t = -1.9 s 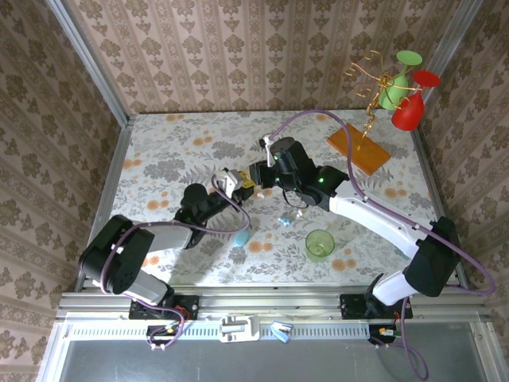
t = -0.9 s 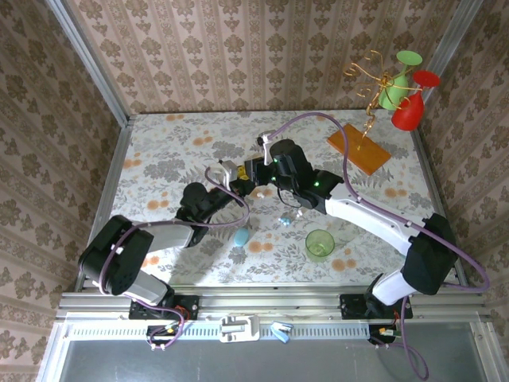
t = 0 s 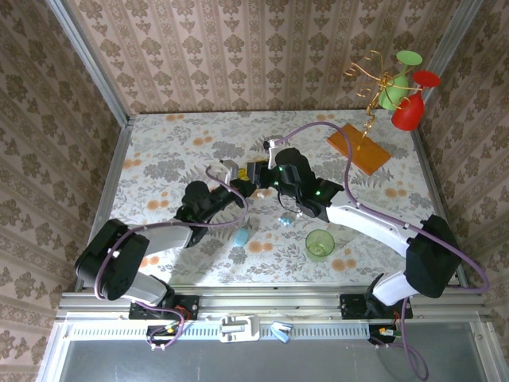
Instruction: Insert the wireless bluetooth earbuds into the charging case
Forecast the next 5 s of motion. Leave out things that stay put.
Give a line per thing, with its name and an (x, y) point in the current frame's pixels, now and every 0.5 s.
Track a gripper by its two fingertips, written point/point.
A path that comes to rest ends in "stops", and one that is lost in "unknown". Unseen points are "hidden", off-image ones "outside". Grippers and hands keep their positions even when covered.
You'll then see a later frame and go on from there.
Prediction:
white charging case: hidden hidden hidden (252, 160) (252, 159) (250, 162) (251, 173) (245, 173) (225, 171) hidden hidden
white earbud: hidden hidden hidden hidden hidden (254, 164) (256, 175) hidden hidden hidden hidden
robot's left gripper: (254, 171)/(258, 173) (254, 170)/(257, 173) (253, 170)/(256, 172) (254, 169)/(257, 171) (255, 166)/(258, 169) (248, 165)/(251, 169) (251, 176)/(254, 181) (244, 175)/(247, 179) (219, 165)/(223, 166) (213, 170)/(217, 170) (206, 177)/(218, 174)
robot's right gripper: (249, 164)/(255, 163) (248, 163)/(254, 162) (245, 163)/(253, 161) (245, 162)/(256, 160) (249, 161)/(264, 158) (266, 156)/(284, 154) (252, 157)/(272, 156) (260, 173)/(280, 174) (266, 176)/(291, 173) (262, 181)/(285, 175) (264, 184)/(287, 178)

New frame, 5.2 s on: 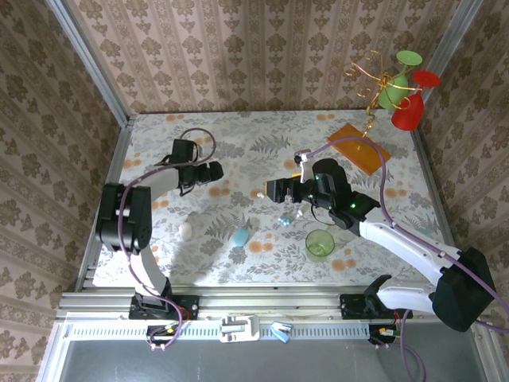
blue charging case: (241, 237) (241, 237) (241, 237) (241, 237) (241, 237) hidden hidden hidden (243, 237) (249, 230) (268, 200)
robot's left gripper: (198, 179)/(219, 173) (221, 183)/(246, 195) (200, 192)/(227, 197) (174, 192)/(202, 189) (174, 193)/(202, 190) (175, 195)/(203, 192) (177, 195)/(204, 191) (179, 192)/(206, 189) (180, 192)/(207, 190) (186, 184)/(212, 184) (229, 174)/(245, 192)
robot's right gripper: (268, 183)/(292, 177) (273, 182)/(298, 177) (254, 215)/(279, 208) (233, 236)/(253, 231) (232, 241)/(248, 235) (229, 243)/(245, 234) (239, 246)/(249, 239) (246, 248)/(256, 233) (247, 247)/(255, 236) (252, 241)/(257, 233) (272, 206)/(277, 198)

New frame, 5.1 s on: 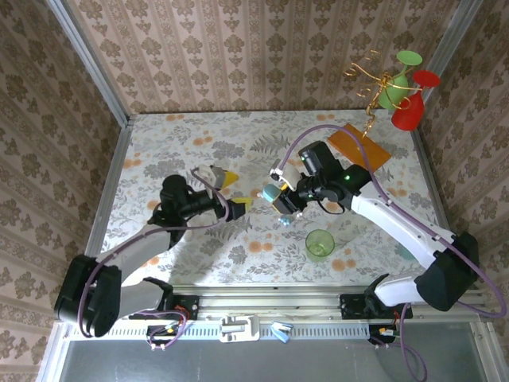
blue charging case: (272, 193) (266, 203) stops
robot's left gripper: (239, 178)/(251, 199) (261, 188)/(262, 214) (266, 196)/(263, 218) (267, 200)/(265, 214) stops
robot's right gripper: (273, 204)/(278, 196) (271, 213)/(273, 205) stops

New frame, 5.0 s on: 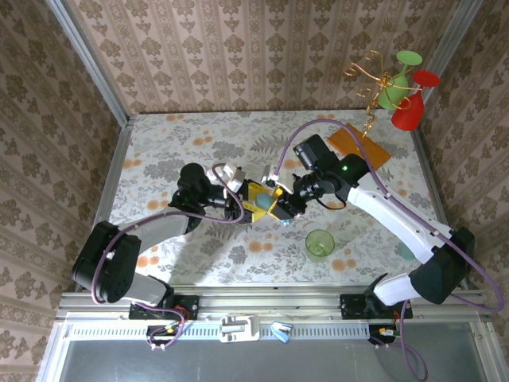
blue charging case: (265, 201) (267, 198) (265, 200) (265, 200) (266, 200) (264, 194) (259, 186) (255, 178) (246, 169) (242, 167) (241, 168)
robot's left gripper: (269, 198)/(265, 212) (269, 198)/(265, 212) (269, 198)/(265, 212) (268, 200)/(266, 210) (268, 200)/(266, 209) (268, 198)/(266, 207) (269, 199)/(266, 208) (259, 183)/(260, 192) (246, 170)/(250, 179) (241, 169)/(246, 178) (241, 170)/(245, 178)
robot's right gripper: (270, 211)/(272, 203) (271, 208)/(273, 199) (270, 210)/(272, 201) (270, 210)/(272, 202) (271, 210)/(275, 196) (274, 202)/(280, 188) (275, 194)/(284, 178) (279, 185)/(295, 167) (291, 179)/(312, 179) (292, 213)/(304, 213) (286, 219)/(294, 220)

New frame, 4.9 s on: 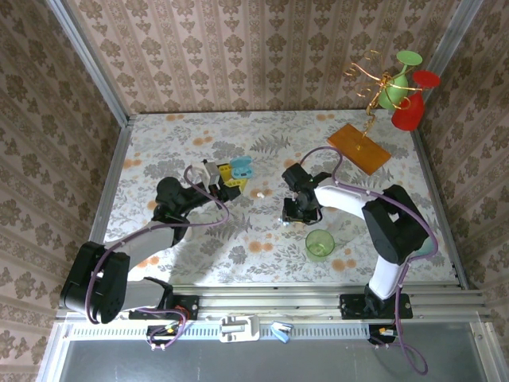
blue charging case: (241, 168) (240, 168) (240, 168) (241, 168) (245, 170) (249, 172) (252, 173) (252, 173) (251, 173) (249, 170) (246, 166)
blue earbud: (287, 221) (286, 221) (285, 220) hidden hidden hidden hidden hidden hidden hidden (243, 171)
robot's left gripper: (241, 170)/(245, 178) (240, 170)/(245, 178) (240, 170)/(245, 178) (240, 170)/(245, 178) (244, 173)/(248, 180) (247, 174)/(252, 181) (252, 176)/(256, 184) (252, 175)/(256, 183) (251, 175)/(256, 183) (249, 172)/(254, 181) (244, 168)/(248, 176)
robot's right gripper: (288, 220)/(295, 220) (284, 219)/(290, 220) (287, 218)/(290, 218) (297, 202)/(300, 202) (285, 188)/(288, 188) (259, 179)/(262, 178) (251, 174)/(253, 174) (248, 175)/(251, 174) (247, 177)/(252, 176) (246, 177)/(258, 174) (277, 170)/(291, 170)

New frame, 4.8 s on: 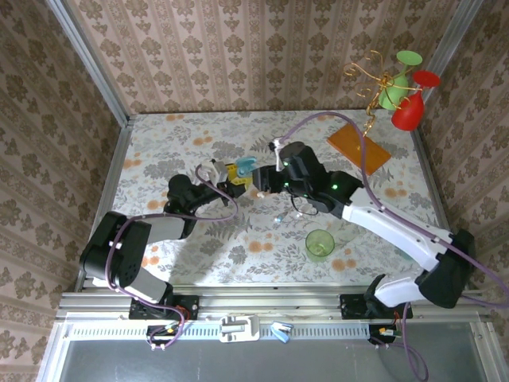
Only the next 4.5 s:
robot's right gripper: (256, 173)/(270, 170) (284, 184)/(297, 186) (280, 210)/(288, 212) (279, 217)/(284, 219) (279, 217)/(282, 218) (279, 191)/(282, 190) (263, 171)/(266, 169) (255, 172)/(258, 169) stops

